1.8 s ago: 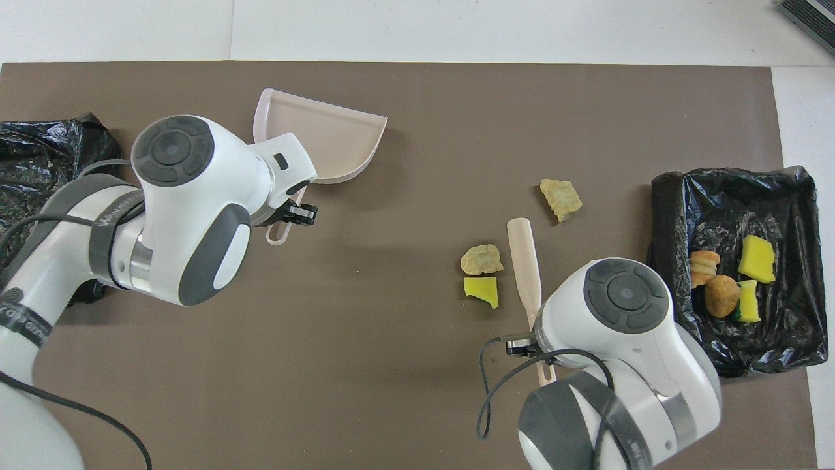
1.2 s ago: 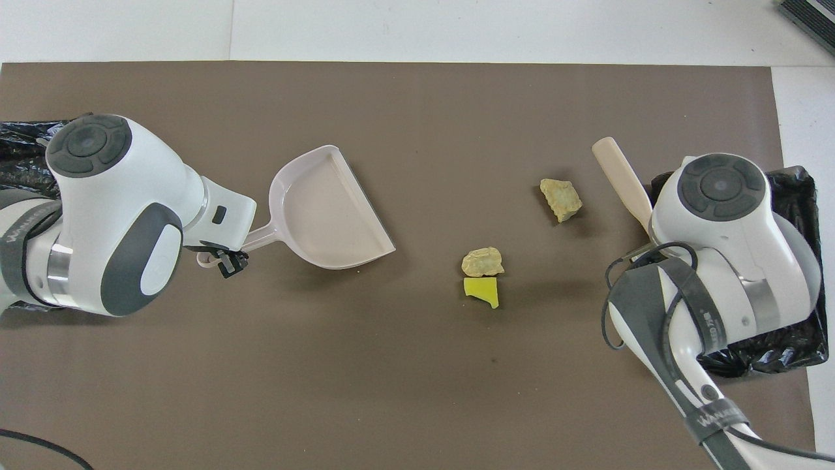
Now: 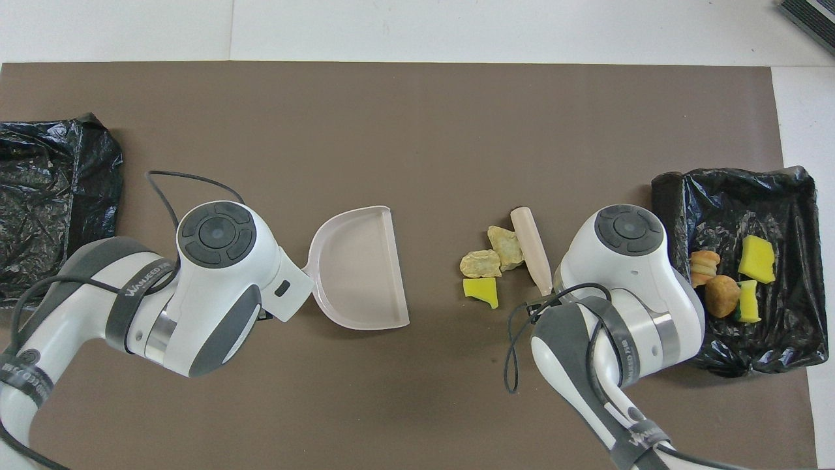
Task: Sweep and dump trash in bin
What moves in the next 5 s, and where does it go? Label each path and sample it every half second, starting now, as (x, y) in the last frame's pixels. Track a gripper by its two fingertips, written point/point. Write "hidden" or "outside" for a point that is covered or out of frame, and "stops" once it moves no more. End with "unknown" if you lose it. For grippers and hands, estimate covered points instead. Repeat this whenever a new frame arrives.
beige dustpan: (344, 270) (350, 273) (368, 281) (370, 281) (370, 282) (367, 281) (367, 281) (367, 280) (367, 276) (368, 267) (348, 245)
beige hand brush: (545, 282) (519, 295) (457, 306) (443, 302) (486, 294) (559, 309) (545, 320) (443, 314) (419, 306) (448, 312) (471, 310)
angular tan food scrap: (505, 247) (483, 256) (429, 269) (412, 271) (414, 269) (424, 264) (428, 262) (412, 258) (388, 245) (387, 234) (361, 207)
oval tan food scrap: (480, 264) (456, 270) (408, 291) (388, 293) (382, 295) (379, 293) (378, 292) (373, 292) (359, 289) (360, 280) (338, 260)
yellow sponge piece: (481, 290) (469, 300) (442, 312) (436, 306) (426, 300) (431, 297) (428, 305) (412, 302) (387, 289) (392, 284) (370, 262)
robot's left gripper: (270, 289)/(268, 272) (280, 293)/(279, 276) (296, 297)/(296, 280) (301, 291)/(301, 275) (298, 290)/(299, 273) (295, 289)/(295, 272) (295, 289)/(295, 272) (295, 289)/(295, 272) (301, 288)/(300, 272) (301, 283)/(300, 267) (282, 267)/(281, 251)
robot's right gripper: (569, 315)/(556, 319) (533, 333)/(520, 335) (475, 348)/(461, 350) (444, 340)/(431, 341) (512, 346)/(496, 348) (599, 356)/(584, 358) (550, 362)/(537, 365) (450, 358)/(437, 358) (428, 349)/(415, 350) (459, 357)/(444, 361) (506, 356)/(489, 358)

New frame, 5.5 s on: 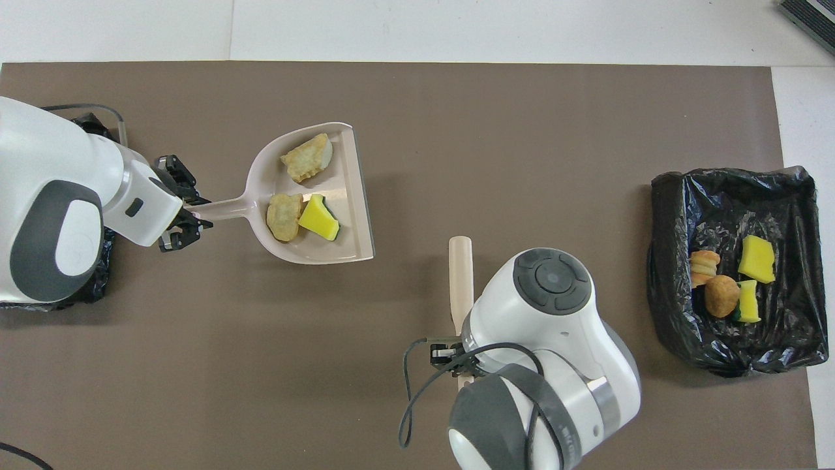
beige dustpan: (296, 197) (191, 188) (84, 209) (47, 219) (2, 238) (1, 234) hidden hidden (11, 187) (62, 178) (183, 141)
beige hand brush: (463, 320) (426, 324) stops
angular tan food scrap: (307, 157) (207, 146) (108, 167) (69, 177) (6, 192) (9, 187) hidden hidden hidden hidden hidden
oval tan food scrap: (283, 217) (181, 208) (78, 227) (55, 234) hidden hidden hidden hidden hidden hidden hidden
yellow sponge piece: (318, 218) (217, 210) (114, 231) (72, 242) (1, 259) (10, 244) (19, 240) (21, 238) hidden (22, 238) (22, 238)
robot's left gripper: (212, 224)/(210, 206) (103, 211)/(102, 193) outside outside outside outside outside outside outside (6, 209)/outside (136, 211)/(120, 200)
robot's right gripper: (482, 369)/(466, 368) (438, 368)/(424, 368) (434, 371)/(420, 371) (435, 368)/(415, 368) (446, 346)/(396, 344) (506, 306)/(454, 304) (613, 266)/(554, 267) (728, 240)/(660, 233) (791, 232)/(718, 219) (820, 233)/(748, 216) outside/(769, 214)

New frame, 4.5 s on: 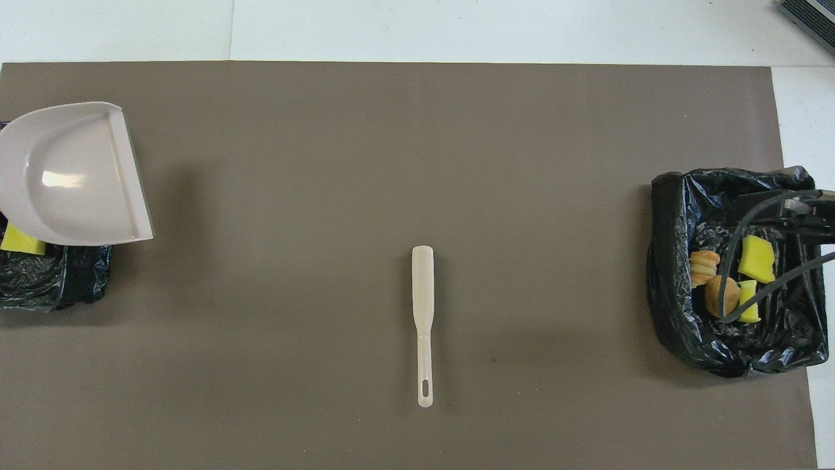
beige dustpan: (55, 180) (175, 143) (265, 133) (313, 133) (385, 131) (420, 151) stops
robot's left gripper: outside (130, 212)/(115, 200) (253, 205)/(236, 201) (355, 208)/(338, 206) (395, 199)/(379, 199) (431, 217)/(415, 218) (419, 193)/(370, 200) (347, 164)/(297, 173) (239, 158)/(184, 161) (134, 180)/(74, 179) (105, 215)/(39, 212)
robot's right gripper: (816, 233)/(745, 216) outside/(768, 214) outside/(775, 220) outside/(769, 226) (824, 228)/(753, 216) stops

